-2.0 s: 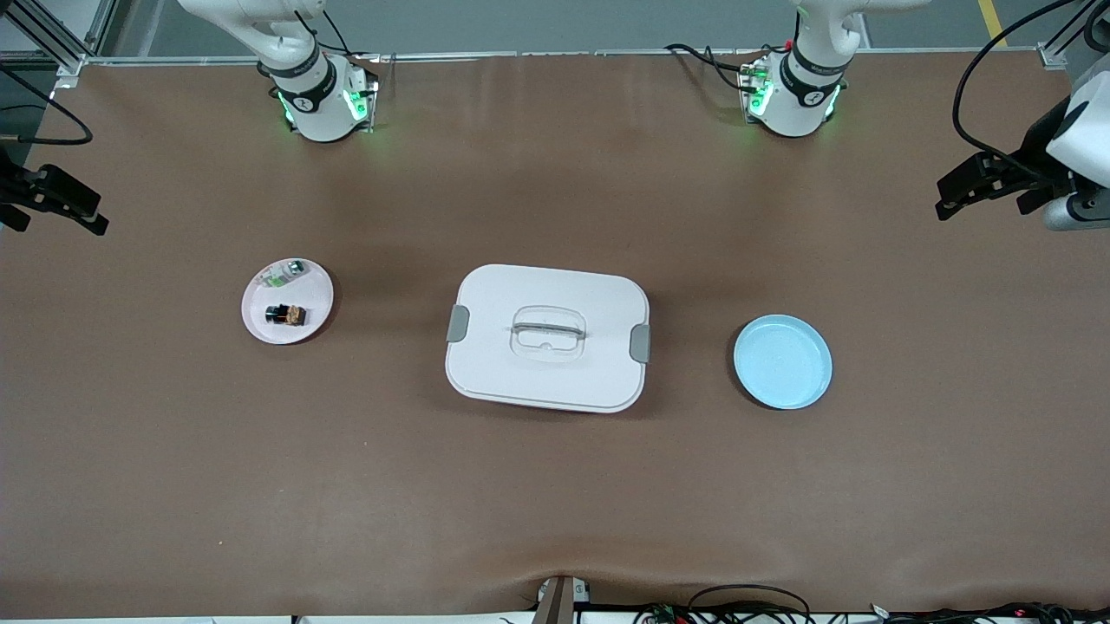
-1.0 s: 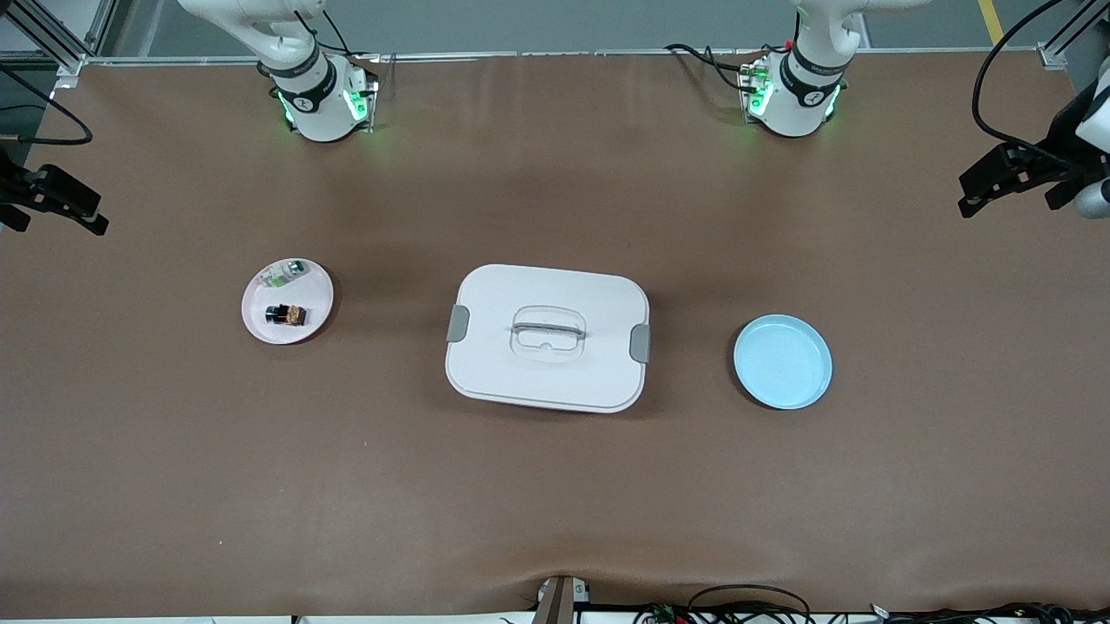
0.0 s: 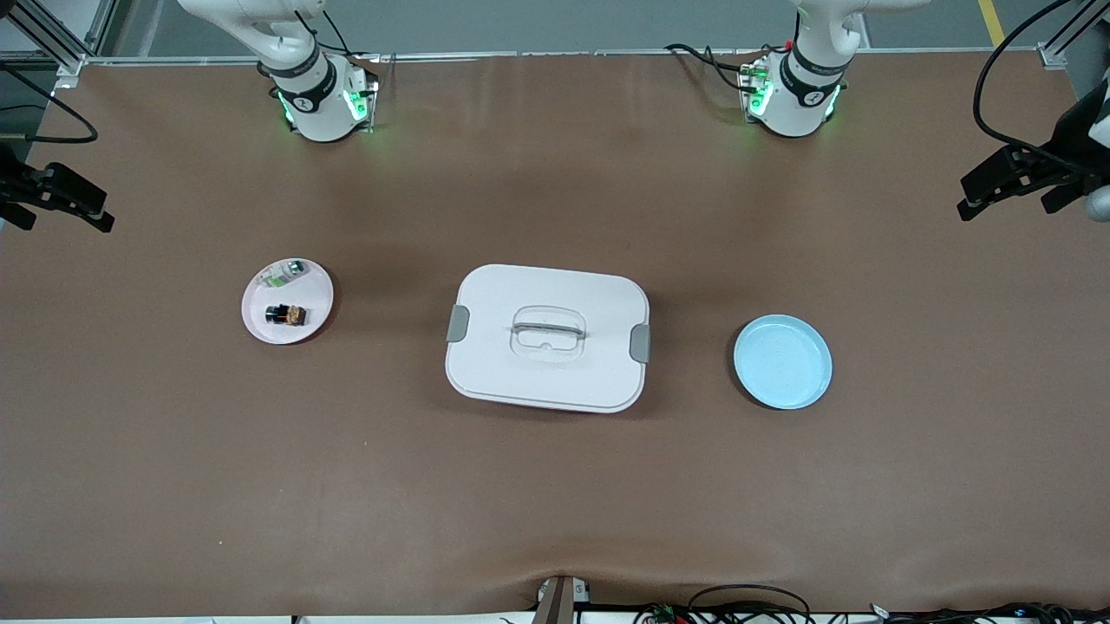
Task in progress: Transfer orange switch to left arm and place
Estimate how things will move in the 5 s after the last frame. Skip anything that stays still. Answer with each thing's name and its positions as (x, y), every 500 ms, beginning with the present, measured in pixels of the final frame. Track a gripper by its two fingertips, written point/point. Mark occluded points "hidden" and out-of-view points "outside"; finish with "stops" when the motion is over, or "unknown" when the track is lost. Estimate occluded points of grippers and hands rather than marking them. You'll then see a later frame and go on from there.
robot's right gripper: (35, 224)/(108, 226) (70, 230)/(139, 230) (134, 285)/(193, 285) (191, 305)/(242, 304) (228, 307)/(275, 306) (244, 320)/(289, 319) (252, 322)/(295, 320) (257, 320)/(300, 319) stops

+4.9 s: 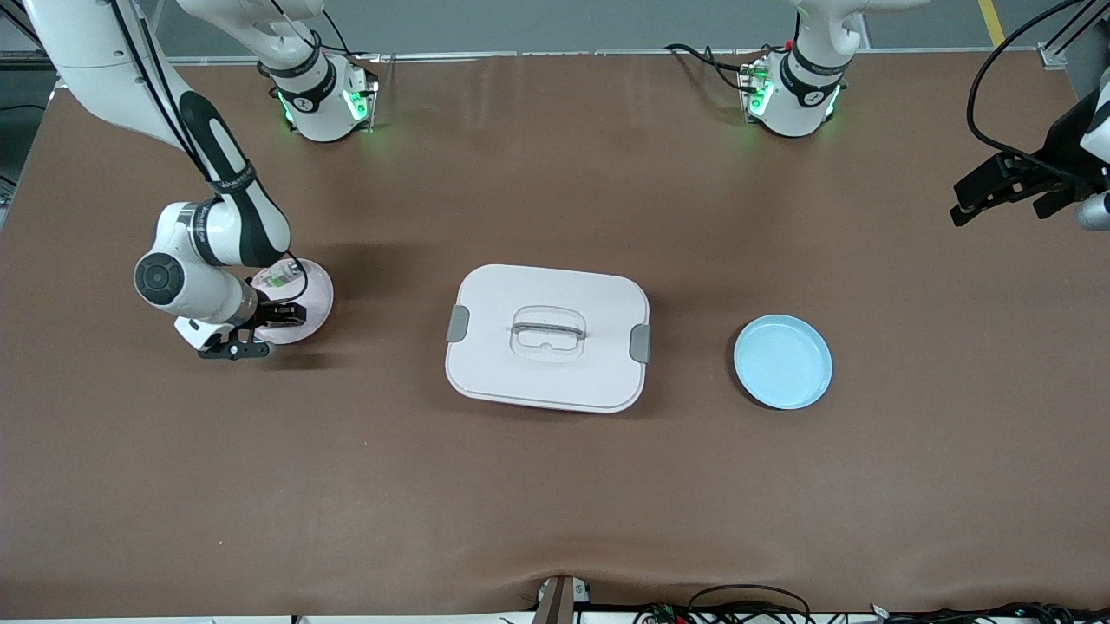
orange and black switch: (286, 315) (298, 294) (310, 273) (326, 252) (410, 242) (494, 231) (572, 229) (604, 234) stops
robot's left gripper: (957, 220)/(1034, 213) (956, 227)/(1032, 219) (951, 228)/(1026, 222) (928, 231)/(1002, 227) (867, 239)/(930, 242) (814, 240)/(864, 245) (755, 244)/(799, 247) (691, 259)/(734, 264) (628, 253)/(667, 261) (616, 251)/(649, 257) (617, 251)/(651, 258)
robot's right gripper: (265, 321)/(297, 319) (258, 309)/(292, 308) (268, 279)/(303, 280) (311, 248)/(345, 256) (407, 220)/(437, 238) (490, 214)/(515, 241) (562, 219)/(582, 252) (595, 223)/(612, 258) stops

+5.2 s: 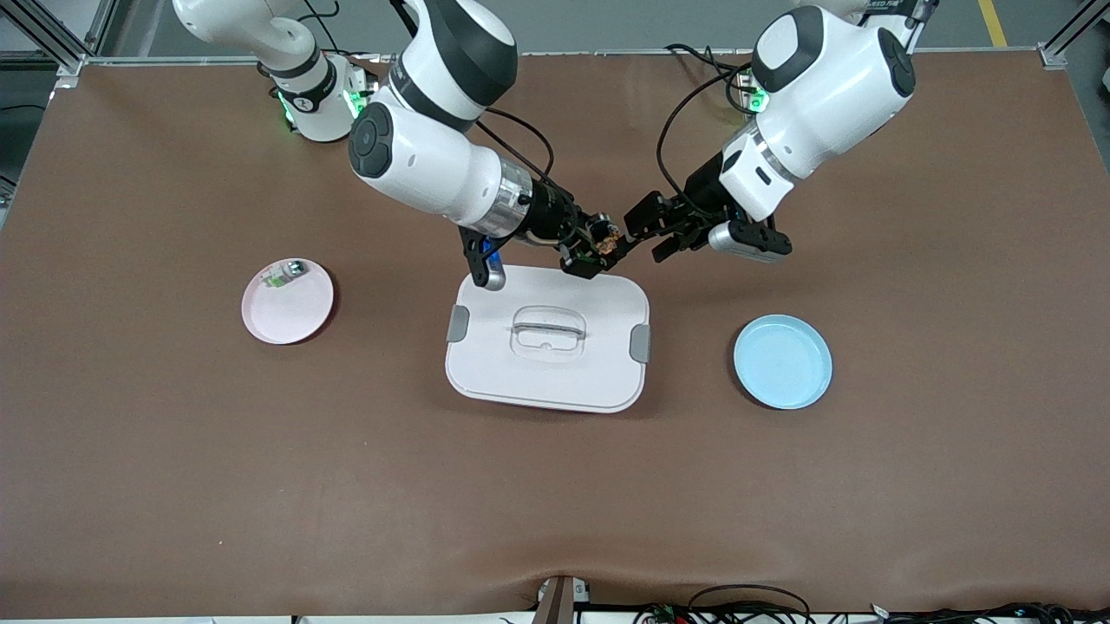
orange and black switch: (602, 237) (603, 238) (605, 239) (605, 240) (606, 241) (612, 244) (647, 252) (708, 268) (743, 303) (779, 337) (796, 360)
robot's left gripper: (618, 250)/(651, 258) (615, 244)/(649, 253) (603, 241)/(637, 251) (599, 246)/(626, 254) (598, 247)/(615, 251) (601, 249)/(618, 254) (631, 265)/(647, 268) (717, 278)/(736, 283) (795, 301)/(812, 313) (819, 333)/(831, 349) (795, 357)/(801, 373)
robot's right gripper: (596, 228)/(612, 263) (598, 231)/(614, 266) (598, 231)/(615, 266) (598, 230)/(615, 266) (598, 232)/(614, 267) (599, 231)/(616, 268) (594, 226)/(615, 273) (568, 222)/(598, 263) (510, 225)/(550, 257) (406, 236)/(454, 253) (313, 262)/(368, 266)

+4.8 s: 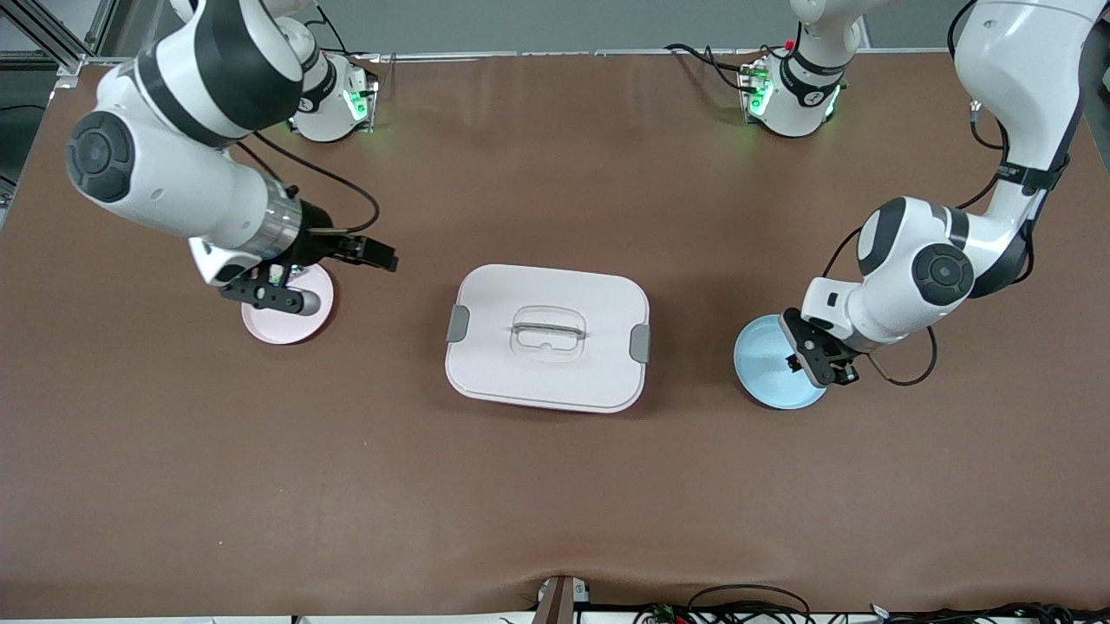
orange and black switch: (801, 359) (788, 362) (777, 364) stops
robot's left gripper: (800, 353)/(809, 369) (788, 359)/(793, 376) (773, 355)/(777, 371) (783, 342)/(799, 386) (797, 331)/(836, 374) (819, 323)/(878, 347) (850, 316)/(915, 317) (915, 318)/(985, 312) (956, 264)/(1035, 253) (966, 220)/(1044, 208) (953, 216)/(1029, 205)
robot's right gripper: (341, 256)/(392, 264) (275, 265)/(331, 265) (216, 269)/(270, 270) (149, 266)/(205, 264) (124, 263)/(183, 260) (98, 266)/(162, 263) (74, 249)/(143, 248) (56, 238)/(127, 236) (42, 236)/(115, 236) (30, 235)/(102, 236) (31, 235)/(104, 236)

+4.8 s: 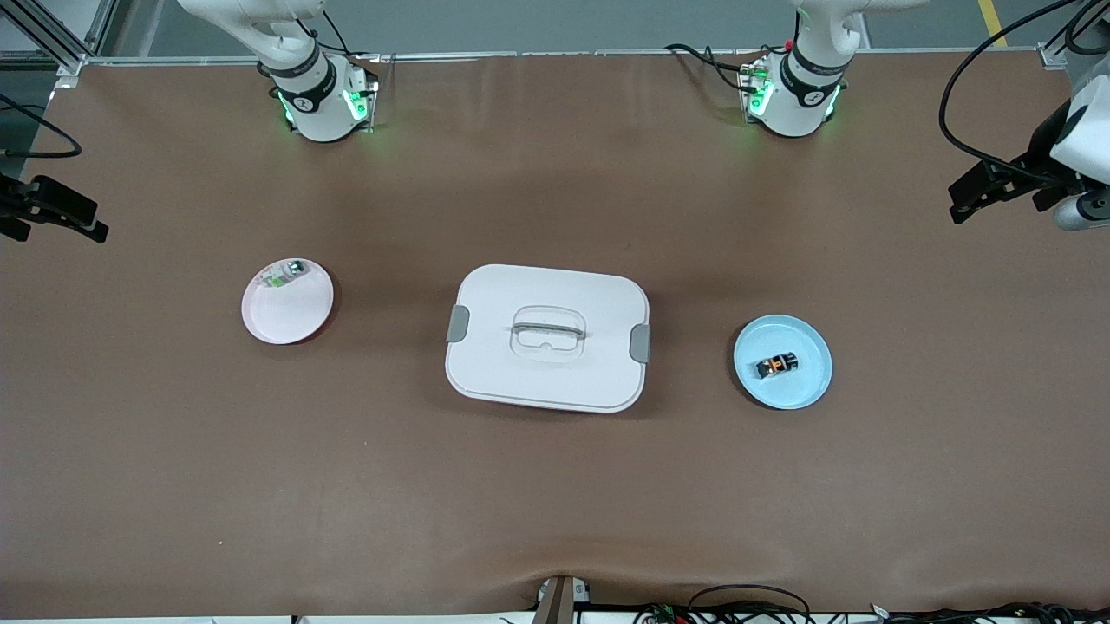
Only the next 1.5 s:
robot's left gripper: (957, 217)/(1033, 206) (933, 208)/(1010, 200) (938, 200)/(1014, 195) (937, 197)/(1012, 192)

